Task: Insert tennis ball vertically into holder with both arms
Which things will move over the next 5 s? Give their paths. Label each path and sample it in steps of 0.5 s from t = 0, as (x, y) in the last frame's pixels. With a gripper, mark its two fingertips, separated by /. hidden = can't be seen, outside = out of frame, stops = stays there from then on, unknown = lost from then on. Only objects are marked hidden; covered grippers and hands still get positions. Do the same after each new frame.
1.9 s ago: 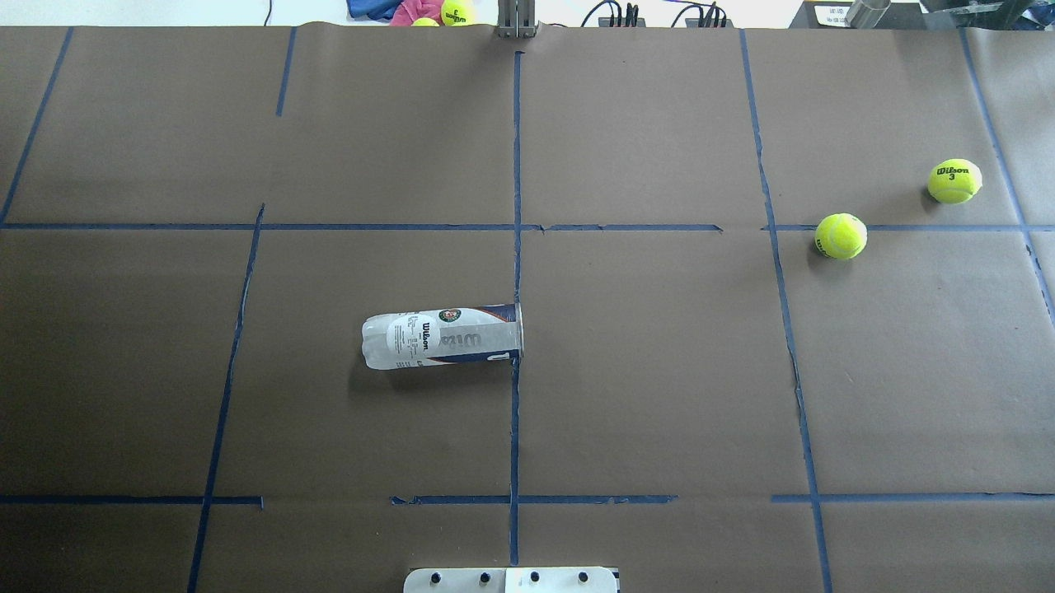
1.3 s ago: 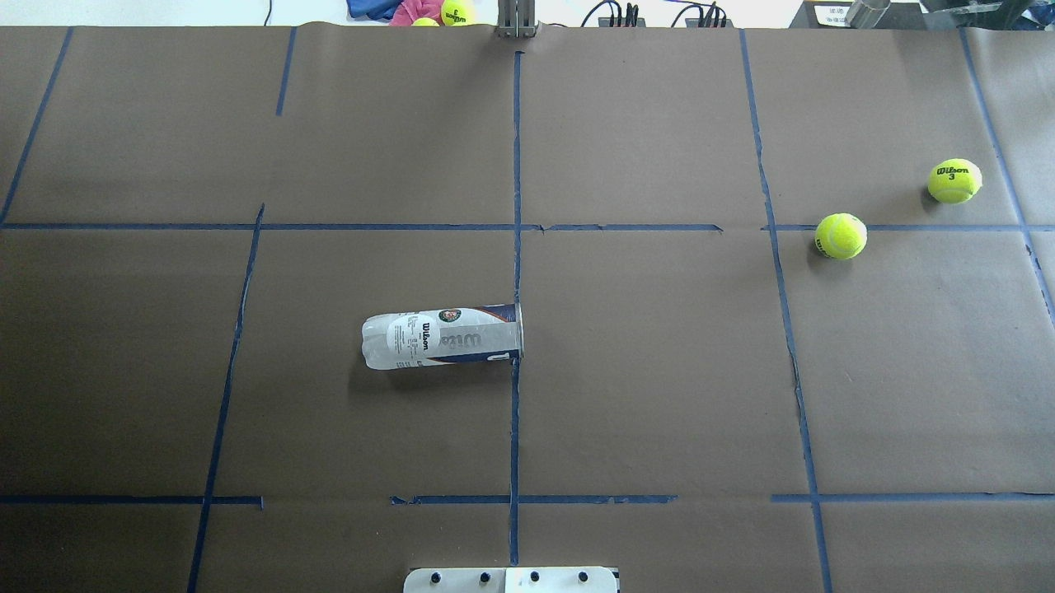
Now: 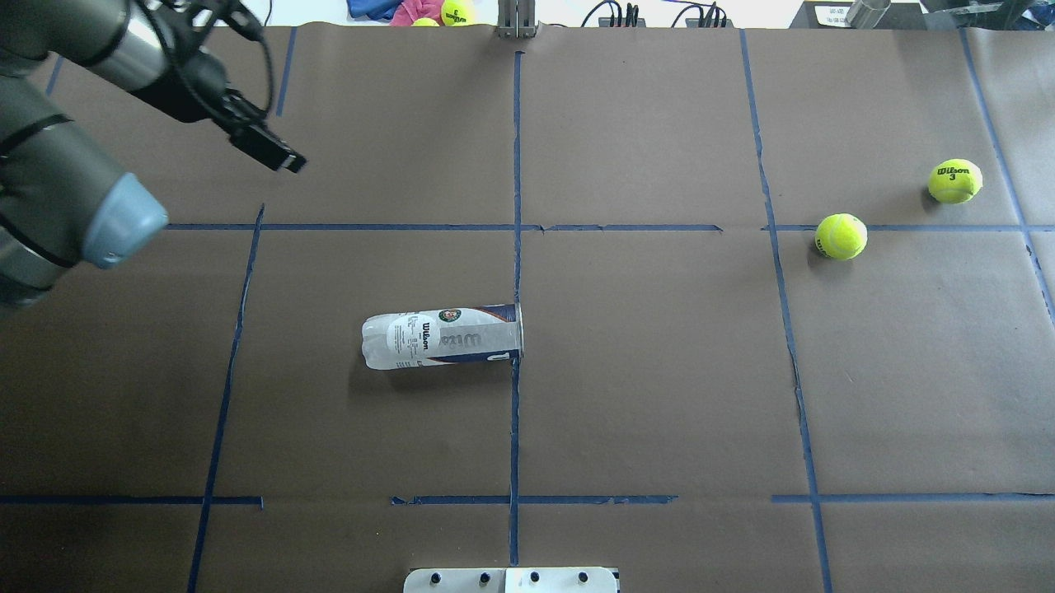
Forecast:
robot's left gripper: (263, 122)/(298, 164) (438, 166)/(473, 220) (480, 226)/(504, 291) (473, 280)/(481, 347) (480, 292)/(487, 357) (488, 293)/(495, 355) (489, 293)/(496, 352) (486, 295)/(492, 354) (486, 298)/(493, 356) stops

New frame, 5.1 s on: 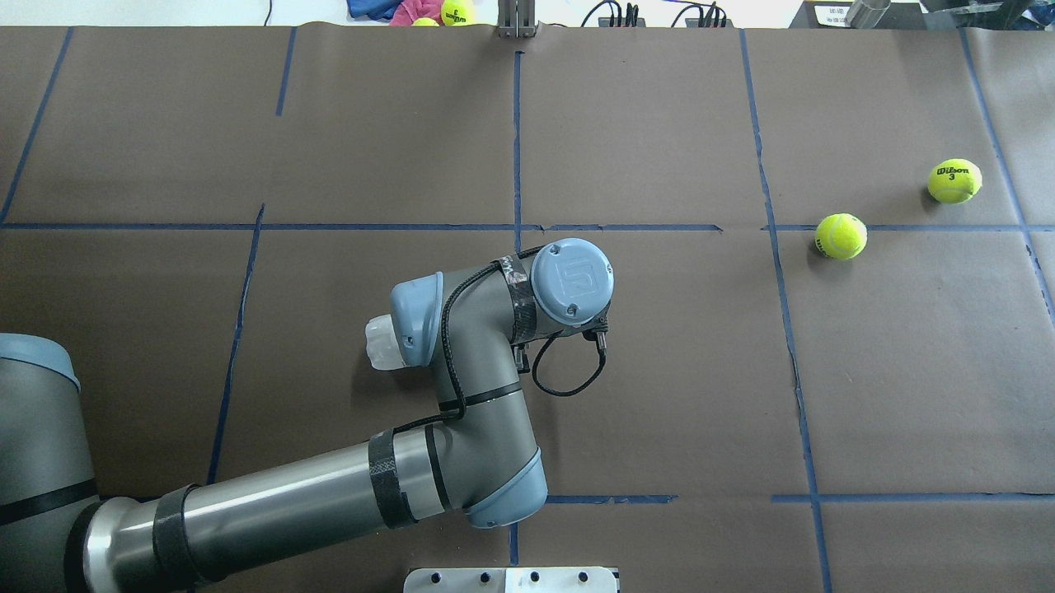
Wilson tennis ball can: (447, 336) (473, 308) (515, 269) (516, 260) (516, 252) (515, 252) (512, 276) stops
robot's left gripper: (490, 302)/(496, 350) (513, 267)/(520, 319) (555, 216)/(571, 271) (567, 195)/(591, 249) (552, 189)/(578, 244) (521, 209)/(544, 261) (517, 243)/(541, 291) stops
robot's right gripper: outside outside outside outside outside outside (1033, 179)/outside (939, 166)/(995, 157) (851, 175)/(909, 161) (821, 197)/(876, 182) (814, 220)/(868, 204)

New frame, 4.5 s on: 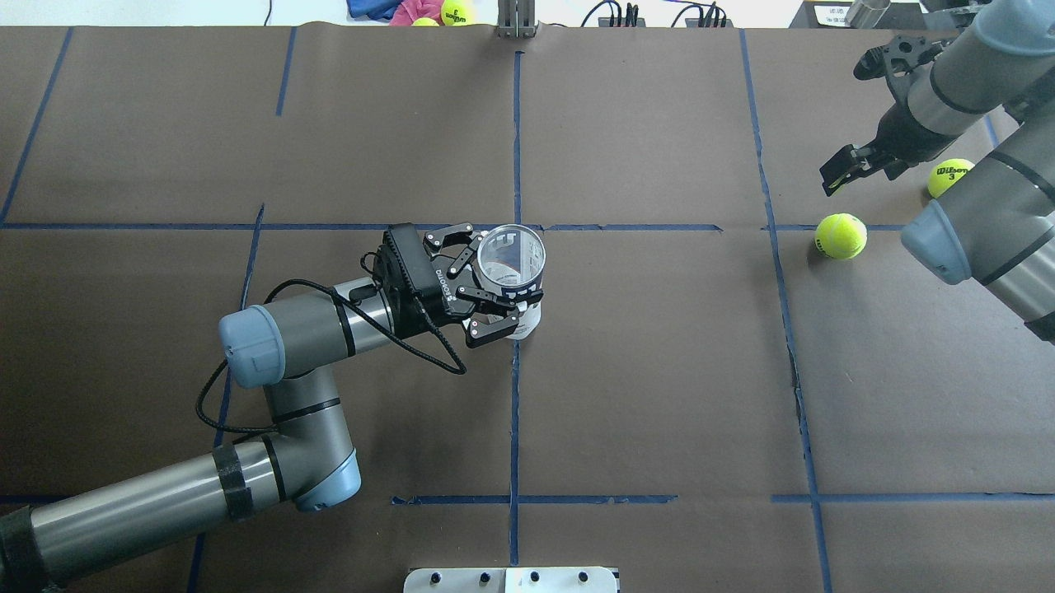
plain yellow tennis ball: (841, 236) (841, 236) (841, 236) (837, 223) (807, 187) (735, 175) (644, 183) (553, 191) (513, 211) (510, 239) (511, 253)
robot's right gripper: (820, 199)/(875, 184) (814, 223)/(867, 207) (813, 248)/(866, 231) (815, 241)/(852, 230) (773, 187)/(819, 180) (682, 172)/(733, 176) (585, 181)/(642, 191) (501, 188)/(560, 199) (477, 212)/(534, 221) (483, 241)/(539, 248) (484, 253)/(541, 260)

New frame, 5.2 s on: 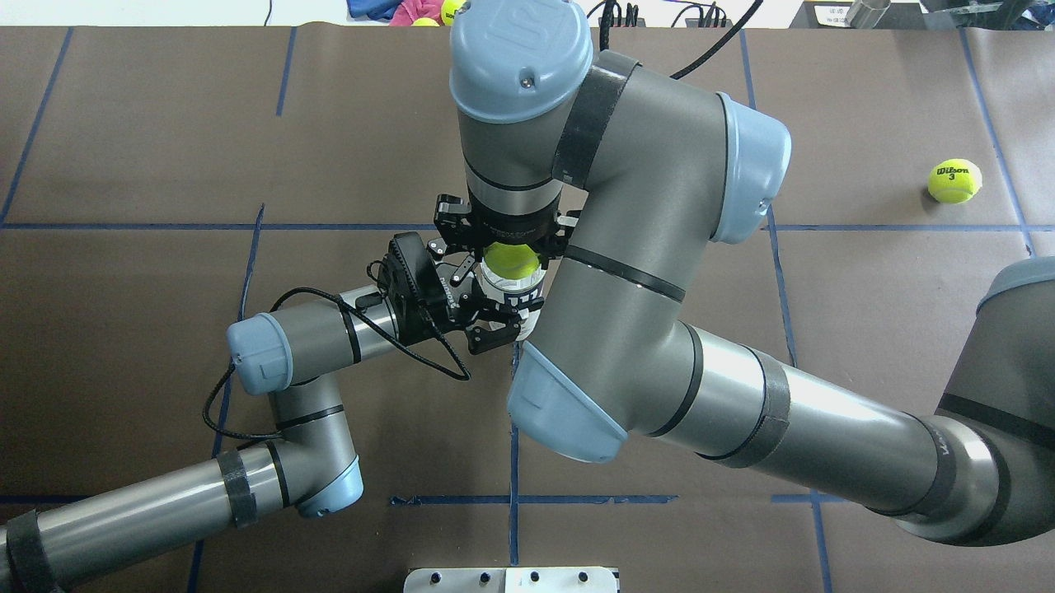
plain yellow tennis ball: (511, 255) (513, 309) stops
yellow tennis ball with logo: (954, 181) (954, 181) (954, 181) (954, 181) hidden (954, 181) (954, 181) (954, 181) (951, 178) (945, 173) (901, 136)
robot's right gripper: (482, 253)/(545, 260) (474, 251)/(553, 259) (507, 244)/(586, 248) (653, 167)/(729, 158) (824, 111)/(892, 89) (903, 119)/(955, 94) (941, 162)/(988, 135) (939, 185)/(986, 158) (933, 201)/(977, 174) (924, 185)/(956, 164) (881, 140)/(918, 124)

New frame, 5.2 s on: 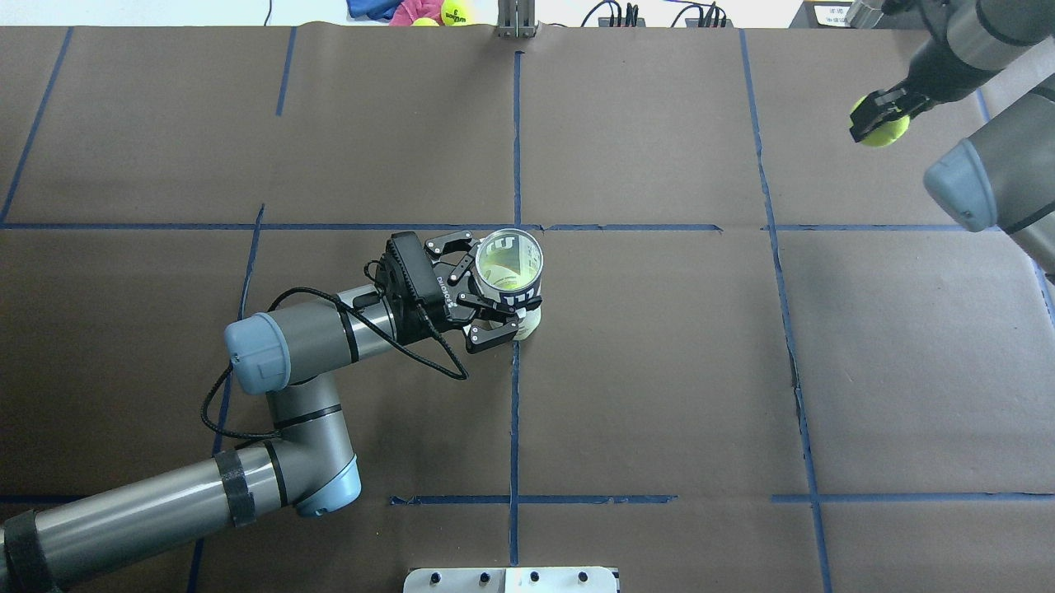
yellow tennis ball with logo: (880, 119) (720, 174) (611, 212) (523, 238) (510, 258) (511, 280) stops
robot's left gripper: (514, 246)/(541, 298) (514, 246)/(541, 298) (514, 247)/(541, 299) (515, 246)/(542, 298) (514, 243)/(542, 295) (513, 243)/(541, 294) (512, 242)/(541, 294) (511, 232)/(542, 289) (515, 209)/(550, 267) (500, 169)/(538, 227) (444, 100)/(489, 151)
robot's right gripper: (832, 139)/(874, 126) (682, 184)/(734, 181) (557, 234)/(615, 237) (494, 237)/(552, 240) (477, 239)/(538, 242) (469, 238)/(552, 242) (486, 235)/(569, 236) (576, 204)/(654, 195) (662, 178)/(735, 160) (725, 167)/(795, 145) (823, 148)/(890, 122)

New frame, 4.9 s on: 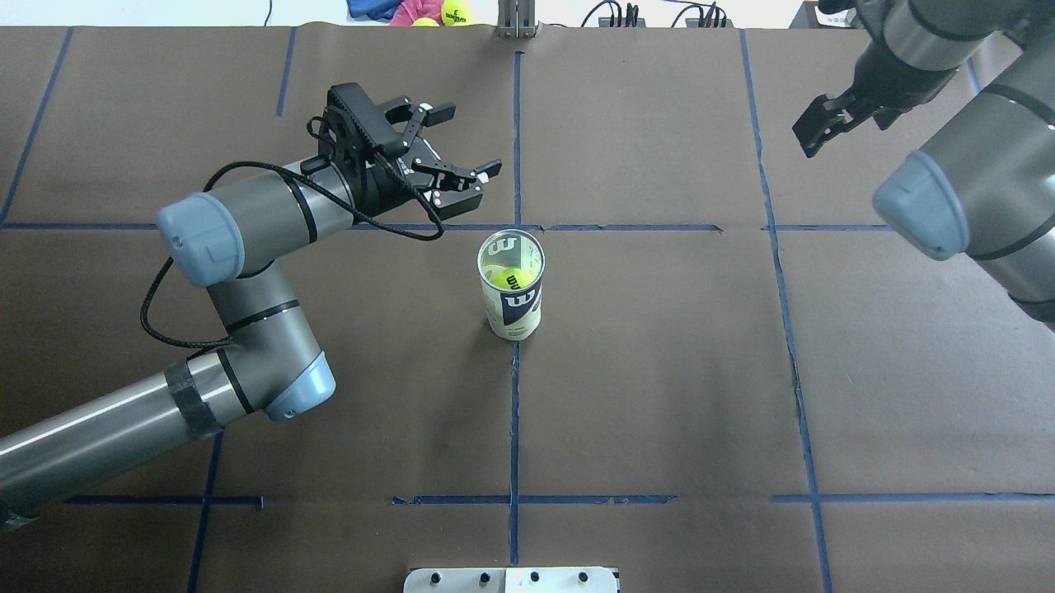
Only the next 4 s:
robot's left gripper: (460, 114)/(502, 167) (388, 78)/(434, 125) (303, 57)/(352, 100) (191, 39)/(245, 81) (54, 67)/(114, 100) outside outside outside outside
robot's right gripper: (801, 152)/(869, 127) (894, 141)/(960, 113) (995, 153)/outside outside outside outside outside outside outside

